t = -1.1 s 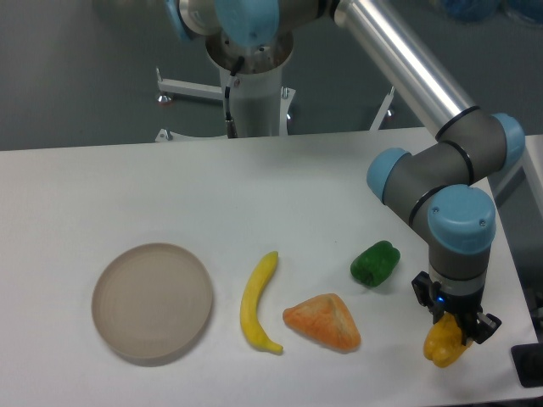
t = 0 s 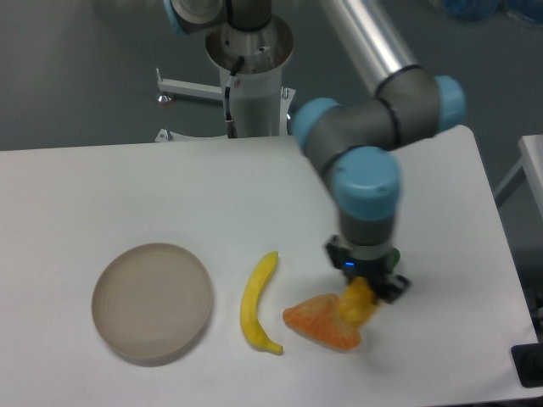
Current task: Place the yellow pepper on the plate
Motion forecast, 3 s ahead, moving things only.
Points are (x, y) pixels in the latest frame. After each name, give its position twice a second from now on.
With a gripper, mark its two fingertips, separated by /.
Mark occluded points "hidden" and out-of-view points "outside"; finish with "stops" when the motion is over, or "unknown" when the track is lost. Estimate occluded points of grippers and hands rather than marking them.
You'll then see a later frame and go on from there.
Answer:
yellow pepper: (359, 302) (237, 287) (156, 282) (143, 284) stops
gripper: (376, 297)/(357, 284) (261, 280)/(242, 270) (166, 272)/(150, 262) (151, 274)/(135, 264) (151, 277)/(135, 266) (160, 282)/(125, 258) (225, 286)/(185, 263)

